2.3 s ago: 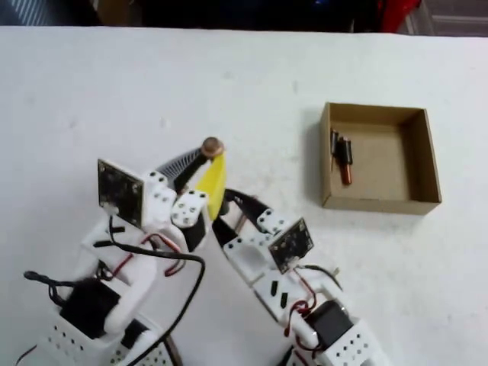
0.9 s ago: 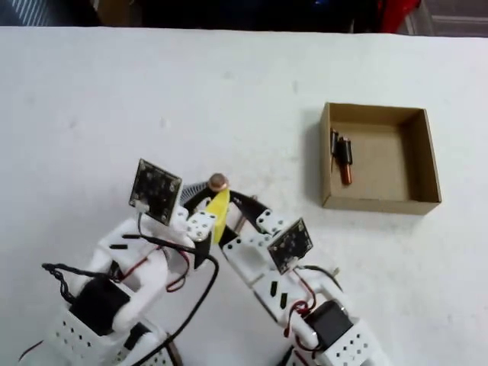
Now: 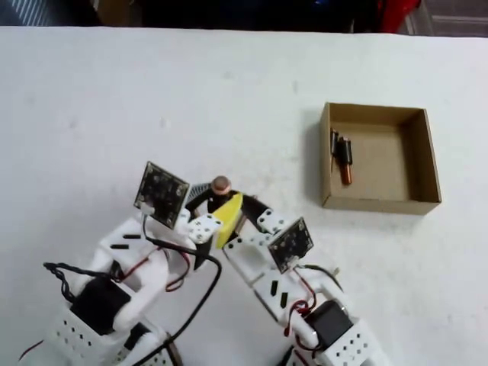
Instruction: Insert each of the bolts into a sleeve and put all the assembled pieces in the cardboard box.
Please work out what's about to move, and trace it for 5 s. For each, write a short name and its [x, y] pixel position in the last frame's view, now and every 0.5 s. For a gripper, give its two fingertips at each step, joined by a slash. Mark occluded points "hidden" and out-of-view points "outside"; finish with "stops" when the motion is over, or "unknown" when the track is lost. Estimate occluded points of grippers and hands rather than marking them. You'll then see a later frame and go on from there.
copper bolt: [221, 190] [217, 197] [226, 195] [239, 191] [260, 187] [292, 178] [325, 161] [359, 144] [371, 145] [370, 159] [360, 162]
black sleeve: [219, 201] [218, 204] [225, 203] [238, 199] [259, 196] [278, 194] hidden hidden hidden hidden [359, 155]
left gripper: [213, 184]/[242, 194] [210, 178]/[233, 190] [201, 156]/[226, 167] [140, 166]/[153, 171] [109, 184]/[114, 185] [120, 205]/[125, 206] [126, 216]/[131, 217] [132, 226]/[138, 227] [134, 230]/[140, 231] stops
right gripper: [210, 200]/[226, 191] [210, 202]/[226, 193] [216, 200]/[232, 191] [229, 196]/[246, 187] [249, 192]/[267, 185] [281, 181]/[299, 177] [316, 161]/[333, 159] [351, 142]/[366, 141] [364, 140]/[378, 140] [364, 149]/[376, 150] [352, 154]/[365, 153]

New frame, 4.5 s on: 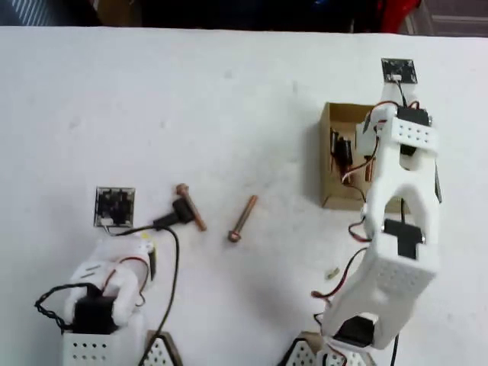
copper bolt: [370, 159] [360, 162] [360, 162] hidden hidden [360, 162] stops
left gripper: [134, 230]/[140, 231] [136, 230]/[143, 231] [139, 230]/[145, 232] [139, 230]/[145, 232] [139, 230]/[145, 232] [139, 230]/[145, 232] [136, 230]/[142, 231] [123, 229]/[129, 230] [104, 232]/[110, 231] [88, 235]/[95, 233] [88, 235]/[94, 233]
right gripper: [364, 149]/[376, 150] [352, 154]/[365, 153] [350, 147]/[369, 145] [322, 135]/[341, 131] [267, 144]/[285, 138] [241, 177]/[258, 171] [232, 206]/[248, 199] [223, 215]/[237, 206] [208, 213]/[222, 203] [192, 207]/[207, 197] [176, 213]/[192, 203]

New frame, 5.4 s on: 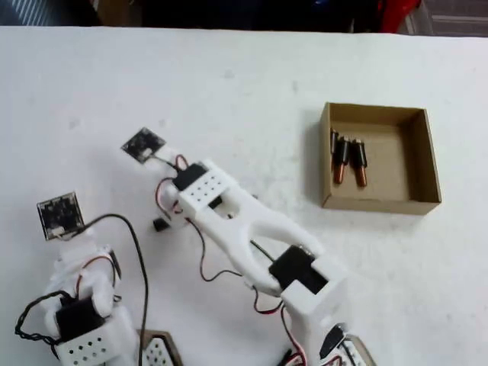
black sleeve: hidden hidden hidden hidden hidden hidden hidden hidden hidden [198, 170] [231, 162]
left gripper: [88, 235]/[94, 233] [88, 235]/[94, 233] [87, 234]/[93, 233] [87, 234]/[93, 233] [87, 234]/[93, 233] [87, 234]/[93, 233] [87, 234]/[93, 233] [87, 234]/[93, 233] [87, 234]/[93, 233] [94, 234]/[100, 233] [98, 233]/[104, 233]
right gripper: [175, 215]/[191, 204] [172, 217]/[190, 206] [172, 217]/[191, 205] [173, 217]/[192, 205] [173, 217]/[193, 205] [174, 217]/[194, 204] [177, 215]/[196, 204] [179, 213]/[195, 204] [181, 209]/[194, 201] [193, 186]/[206, 178] [223, 169]/[240, 160]

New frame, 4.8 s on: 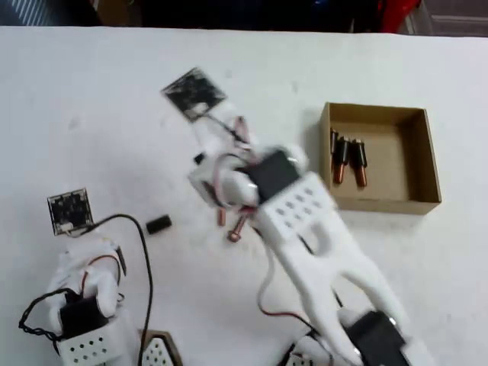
black sleeve: [204, 164] [264, 165] [301, 187] [302, 194] [298, 199] [298, 194] [298, 185] [298, 176] [303, 176] [307, 176] [309, 175]
left gripper: [98, 233]/[104, 233] [98, 233]/[105, 233] [103, 233]/[109, 233] [112, 233]/[118, 233] [112, 238]/[118, 238] [132, 227]/[139, 228] [159, 212]/[166, 214] [185, 197]/[193, 200] [199, 189]/[213, 195] [212, 181]/[234, 191] [215, 180]/[239, 190]
right gripper: [200, 171]/[214, 162] [253, 170]/[274, 162] [289, 189]/[311, 183] [291, 195]/[312, 188] [287, 200]/[307, 193] [287, 193]/[307, 188] [287, 184]/[307, 180] [287, 175]/[307, 172] [292, 174]/[312, 172] [296, 173]/[317, 172] [298, 172]/[319, 172]

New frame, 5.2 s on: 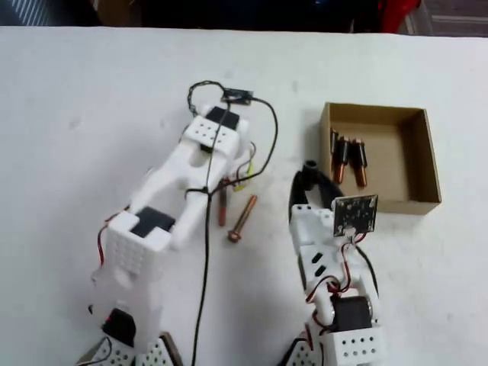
copper bolt: [223, 199] [223, 198] [224, 197] [207, 195] [191, 193] [162, 210] [159, 190] [163, 146] [179, 127] [201, 133] [213, 145]
black sleeve: [309, 175] [309, 175] [309, 176] [288, 183] [266, 189] [234, 203] [217, 207] [216, 201] [215, 195] stops
left gripper: [213, 181]/[238, 190] [218, 183]/[236, 189] [220, 183]/[232, 186] [205, 180]/[217, 183] [189, 177]/[201, 180] [159, 194]/[172, 197] [152, 182]/[168, 185] [154, 141]/[173, 144] [169, 121]/[191, 124] [191, 127]/[213, 131] [202, 139]/[224, 144]
right gripper: [298, 172]/[319, 172] [298, 172]/[319, 172] [298, 173]/[319, 172] [277, 181]/[297, 178] [257, 189]/[276, 184] [225, 205]/[243, 197] [208, 209]/[225, 199] [206, 204]/[224, 194] [205, 197]/[224, 187] stops

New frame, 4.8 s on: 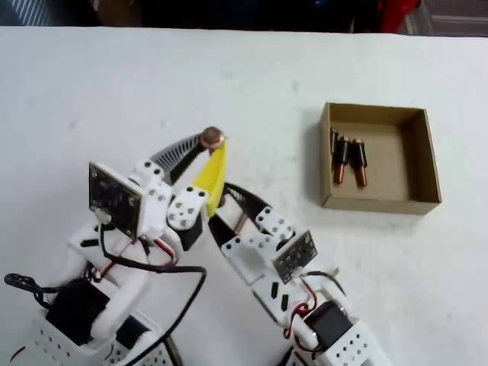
copper bolt: [213, 143] [213, 149] [216, 155] [217, 165] [218, 173] [221, 180] [222, 183] [224, 185] [226, 185] stops
black sleeve: [216, 192] [217, 191] [220, 188] [219, 187] [219, 187] [221, 188] [222, 189] [224, 190] [226, 190] stops
left gripper: [202, 136]/[224, 141] [203, 143]/[224, 149] [207, 150]/[226, 155] [208, 160]/[227, 165] [209, 166]/[232, 174] [200, 160]/[242, 179] [155, 132]/[209, 146] [114, 154]/[136, 158] [104, 179]/[109, 180] [113, 198]/[118, 199] [122, 217]/[127, 218]
right gripper: [205, 194]/[224, 185] [207, 193]/[226, 183] [211, 189]/[230, 179] [211, 190]/[229, 180] [211, 189]/[230, 180] [211, 189]/[230, 179] [211, 188]/[231, 179] [213, 190]/[233, 180] [215, 190]/[234, 180] stops

